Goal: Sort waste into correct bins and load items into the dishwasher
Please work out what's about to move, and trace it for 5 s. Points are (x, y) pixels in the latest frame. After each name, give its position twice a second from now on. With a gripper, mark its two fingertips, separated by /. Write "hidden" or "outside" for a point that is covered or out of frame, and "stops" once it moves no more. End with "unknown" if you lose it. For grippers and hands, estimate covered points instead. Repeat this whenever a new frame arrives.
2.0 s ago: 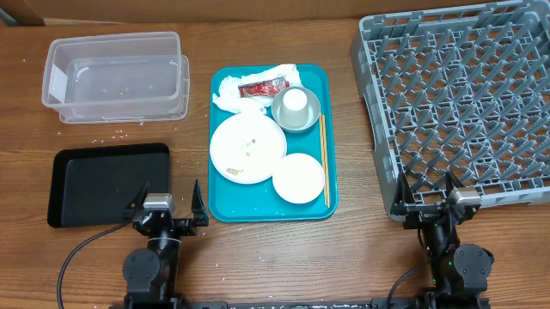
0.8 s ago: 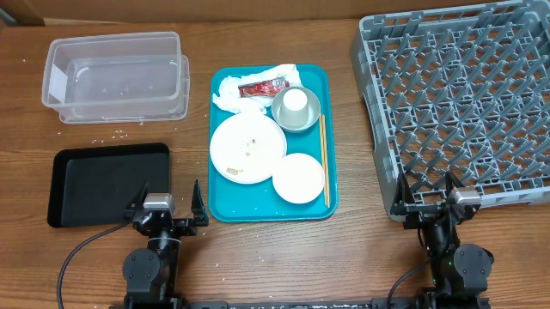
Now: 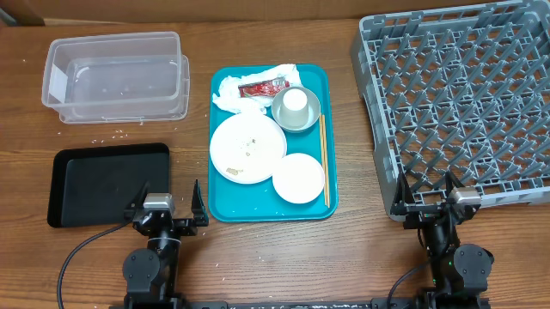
crumpled white napkin: (239, 95) (239, 95) (239, 95) (239, 95) (239, 95) (239, 95) (239, 95) (238, 96) (231, 97) (218, 96) (177, 65)
robot's left gripper: (149, 182)/(196, 181) (148, 182)/(195, 181) (190, 173)/(220, 189) (182, 161)/(220, 170) (191, 112)/(231, 104) (192, 76)/(236, 74) (216, 94)/(244, 93) (223, 104)/(241, 103) (227, 107)/(228, 107) (210, 93)/(210, 93) (151, 45)/(151, 45)

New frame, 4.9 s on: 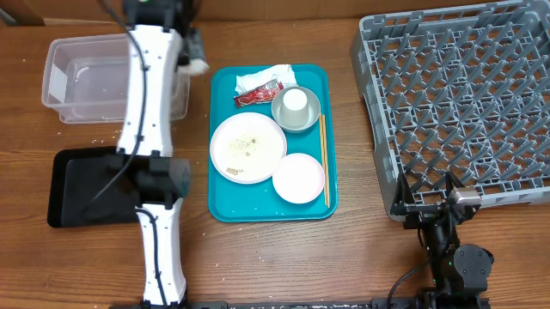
crumpled white napkin: (191, 66) (120, 62) (153, 88) stops
crumpled white napkin: (267, 78) (267, 78) (267, 78) (267, 78) (267, 78) (267, 78) (267, 78) (267, 78) (253, 76) (228, 74) hidden
red wrapper: (259, 94) (259, 94) (259, 94) (259, 94) (259, 94) (259, 94) (259, 94) (260, 95) (253, 97) (241, 98) (238, 99)
robot's left gripper: (169, 55)/(170, 55) (72, 56)/(109, 30) (141, 36)/(174, 21) (229, 42)/(262, 40) (229, 68)/(259, 64) (229, 80)/(256, 75) (232, 86)/(255, 81) (235, 89)/(252, 86) (242, 82)/(242, 82) (217, 56)/(217, 56) (185, 30)/(185, 30)

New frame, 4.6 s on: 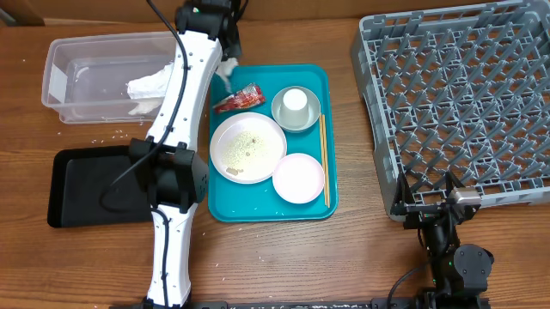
crumpled white napkin: (223, 73) hidden hidden hidden (107, 84) stops
red wrapper: (238, 99) (238, 99) (238, 99) (238, 99) (238, 99) (238, 99) (238, 99) (238, 99) (238, 99) (233, 99) (212, 82)
robot's left gripper: (210, 49)/(210, 49) (170, 24)/(170, 24) (91, 28)/(92, 27) (100, 57)/(134, 32) (214, 57)/(246, 60) (220, 87)/(246, 99) (225, 90)/(248, 104) (230, 94)/(252, 108) (232, 88)/(254, 102) (237, 93)/(250, 101) (223, 57)/(223, 57)

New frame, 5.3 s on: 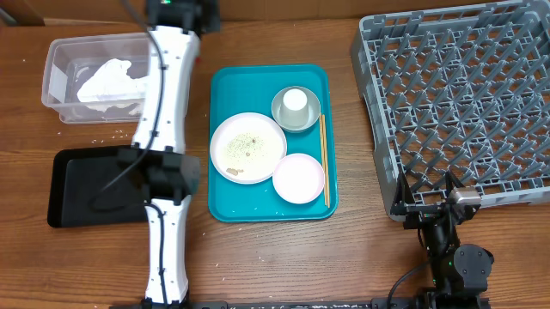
red wrapper: (192, 55) (162, 68) (144, 76) stops
small white bowl: (298, 178) (298, 178) (298, 178) (298, 178) (298, 178) (298, 178) (298, 178) (303, 183) (307, 189) stops
robot's left gripper: (187, 18)/(187, 18) (113, 40)/(134, 21) (139, 53)/(160, 37) (103, 43)/(141, 19) (201, 72)/(207, 70) (275, 129)/(275, 129) (278, 150)/(278, 150) (279, 157)/(279, 157) (288, 169)/(288, 169) (275, 155)/(291, 158) (276, 149)/(292, 151)

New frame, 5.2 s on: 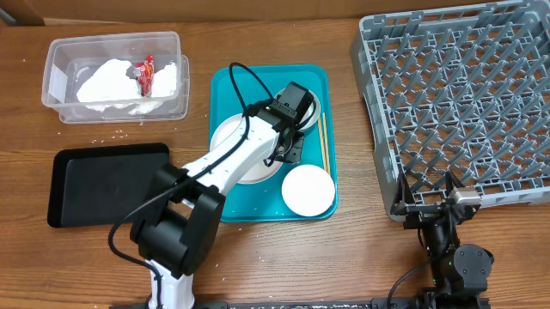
large white plate: (248, 148) (248, 148) (248, 148) (246, 150) (233, 151) (218, 141) (174, 129) (131, 142) (106, 154) (103, 158) (114, 158)
small white bowl: (308, 190) (308, 190) (308, 190) (306, 191) (296, 192) stops
teal tray: (272, 143) (272, 143) (272, 143) (270, 143) (260, 146) stops
grey bowl: (296, 109) (296, 109) (296, 109) (294, 110) (284, 112) stops
white cup: hidden hidden (295, 104) (293, 105) hidden hidden (284, 106) stops
rice food scraps: hidden hidden hidden hidden (229, 154) (217, 143) (174, 133) hidden (101, 163) (106, 168) (116, 173)
robot's left gripper: (276, 150)/(289, 152) (277, 152)/(286, 154) (279, 158)/(285, 159) (280, 159)/(280, 159) (268, 158)/(268, 158) (257, 145)/(257, 145) (219, 121)/(219, 121) (165, 116)/(165, 116) (130, 124)/(130, 124) (124, 120)/(124, 119) (130, 117)/(130, 117)

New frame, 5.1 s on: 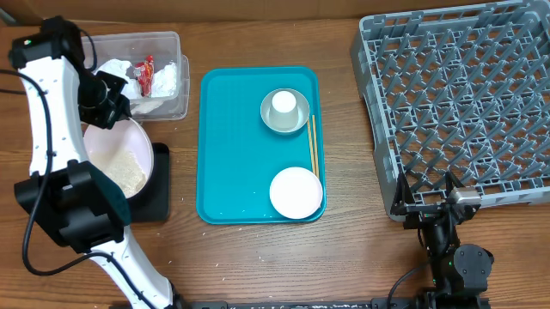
large white plate: (116, 158) (118, 156) (119, 154) (115, 154) (113, 155) (115, 156) (118, 158) (116, 154) (124, 150) (139, 146) (153, 142)
rice food scraps: (119, 173) (119, 178) (117, 180) (114, 184) (113, 187) stops
robot's left gripper: (128, 117)/(129, 117) (122, 115)/(122, 115) (122, 113)/(122, 113) (118, 116)/(118, 116) (111, 115)/(111, 115) (100, 119)/(100, 119) (108, 123)/(108, 123) (103, 122)/(103, 122) (92, 123)/(92, 122) (92, 121)/(92, 121) (136, 110)/(136, 110)

